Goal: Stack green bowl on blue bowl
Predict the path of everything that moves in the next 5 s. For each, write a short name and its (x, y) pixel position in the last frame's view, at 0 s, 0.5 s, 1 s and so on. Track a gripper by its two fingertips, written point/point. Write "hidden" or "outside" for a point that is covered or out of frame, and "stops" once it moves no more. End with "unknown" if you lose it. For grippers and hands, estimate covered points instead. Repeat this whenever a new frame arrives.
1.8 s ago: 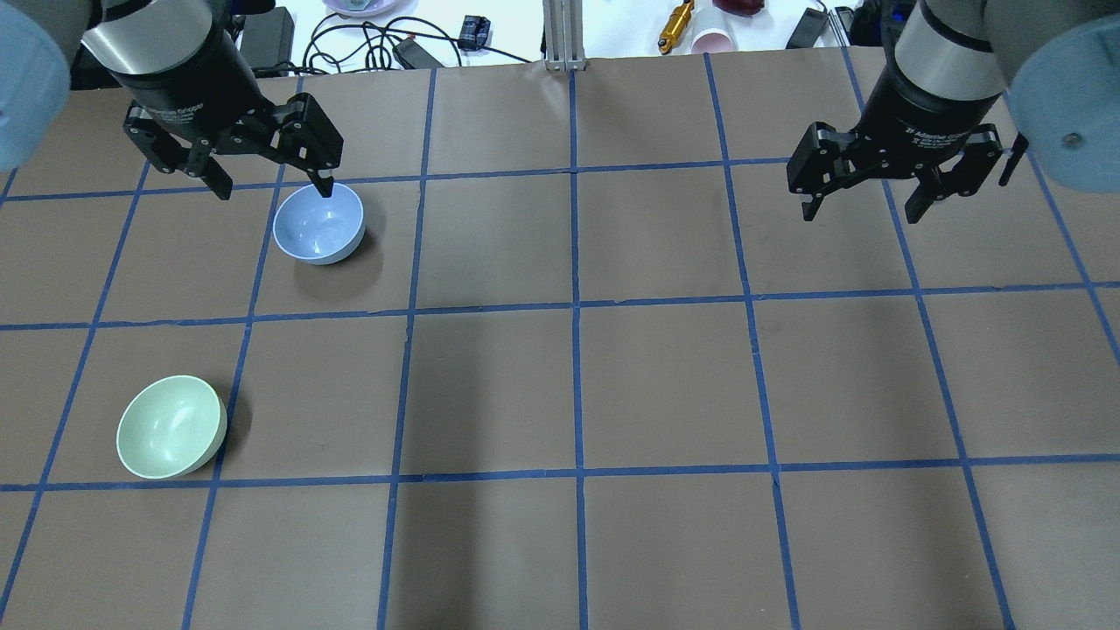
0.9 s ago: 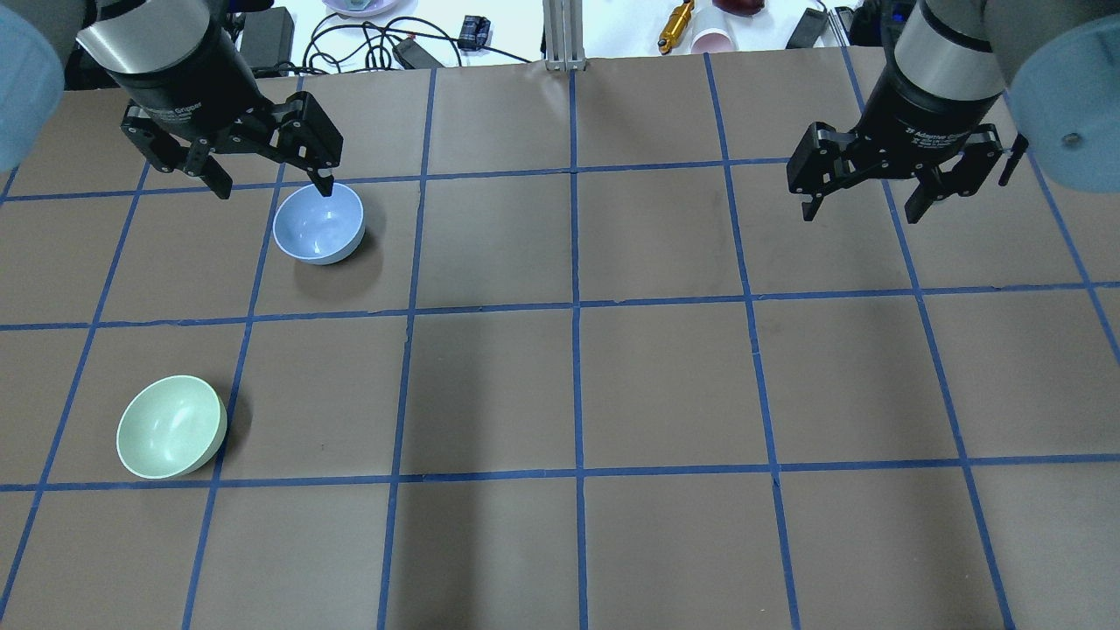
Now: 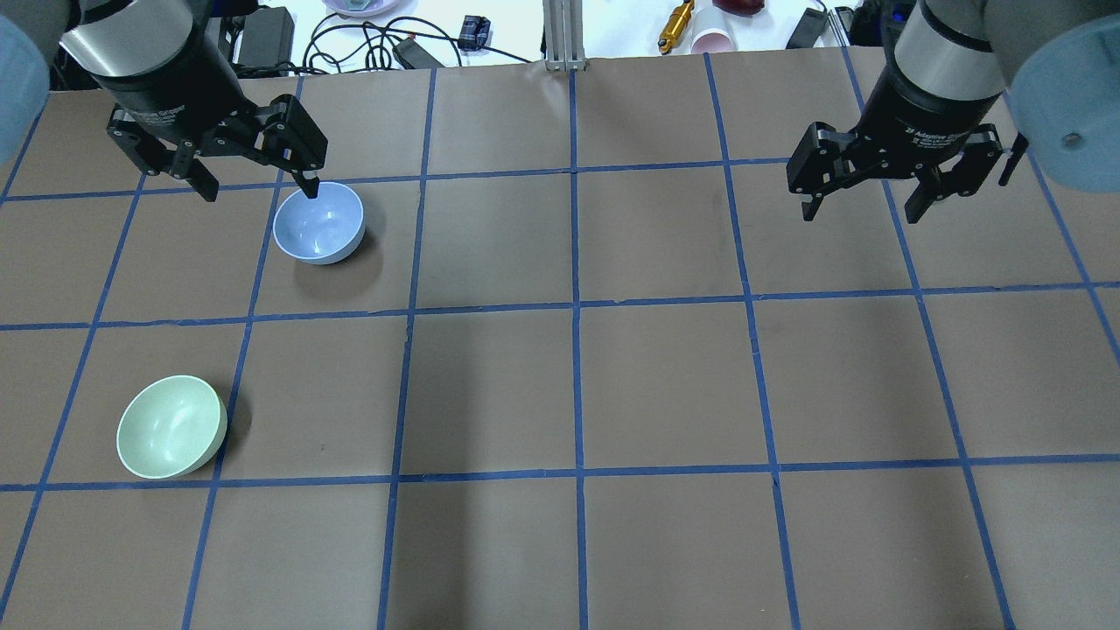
robot's left gripper: (219, 194)/(311, 191) (108, 221)/(191, 218) (67, 295)/(139, 292) (70, 358)/(135, 357) (92, 394)/(151, 393) (105, 425)/(161, 423) (110, 435)/(165, 433) (117, 441)/(171, 439) (124, 442)/(174, 440) (142, 442)/(172, 441) (156, 440)/(166, 440)

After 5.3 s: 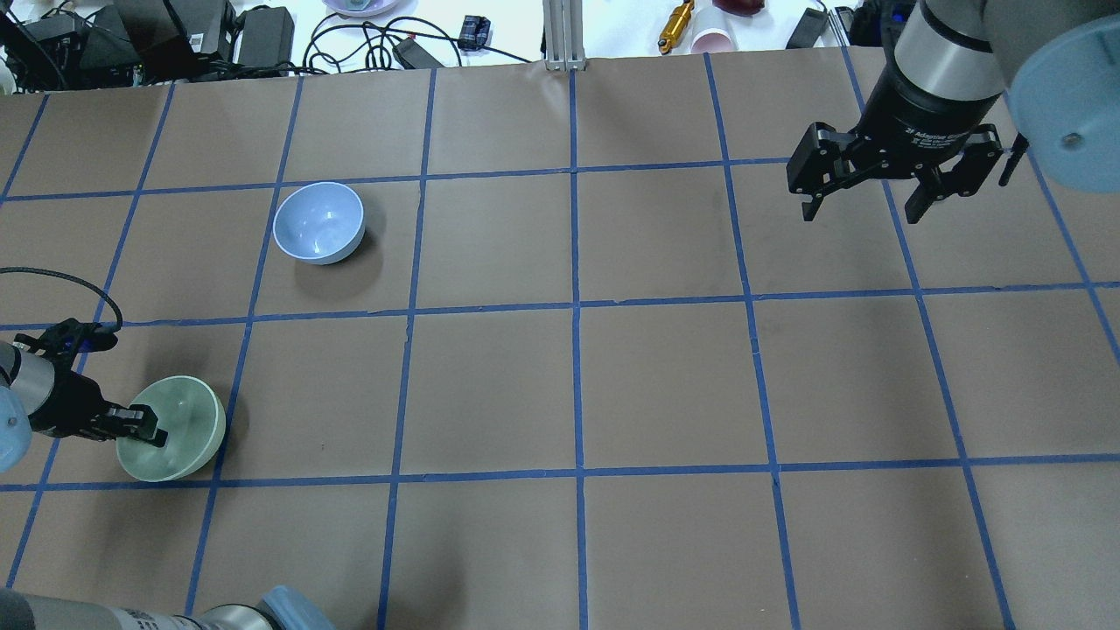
green bowl: (170, 429) (169, 425) (165, 403) (144, 339) (183, 229) (255, 180) (306, 176) (309, 190) (311, 202) (311, 213) (311, 215)
robot's left gripper: (157, 440)/(166, 440) (153, 438)/(163, 437) (140, 410)/(146, 409) (101, 333)/(105, 332) (158, 251)/(162, 249) (232, 199)/(236, 197) (282, 198)/(286, 196) (284, 214)/(288, 212) (279, 220)/(285, 217) (247, 222)/(288, 206) (223, 200)/(279, 182)

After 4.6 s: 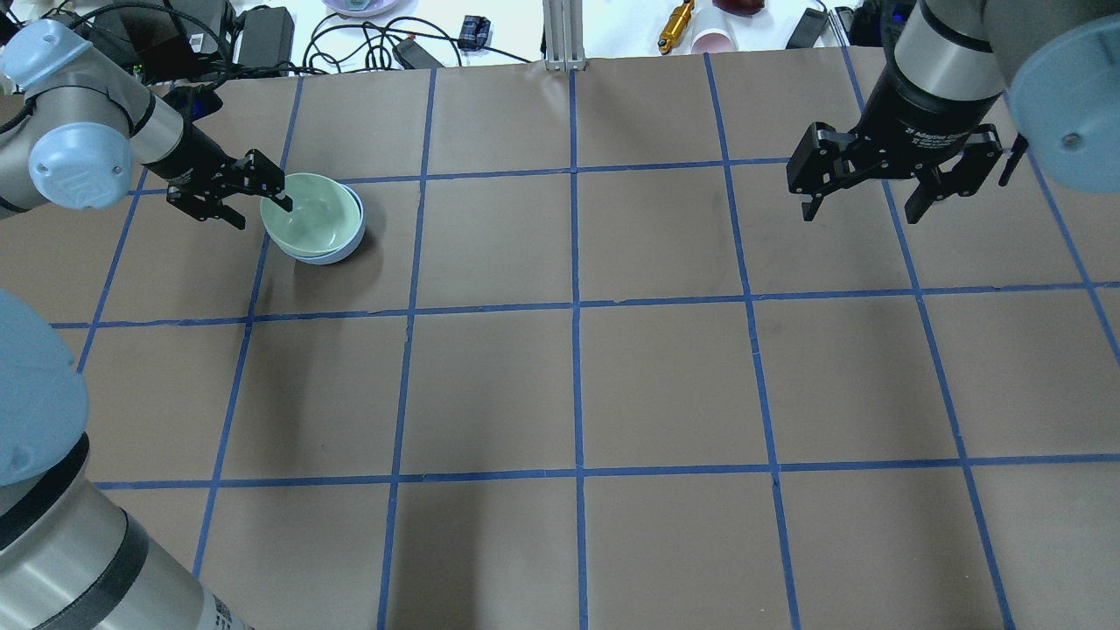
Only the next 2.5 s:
robot's left gripper: (240, 218)/(287, 200) (221, 195)/(279, 178) (231, 166)/(304, 155) (230, 169)/(319, 164) (235, 187)/(329, 185) (236, 199)/(330, 198)

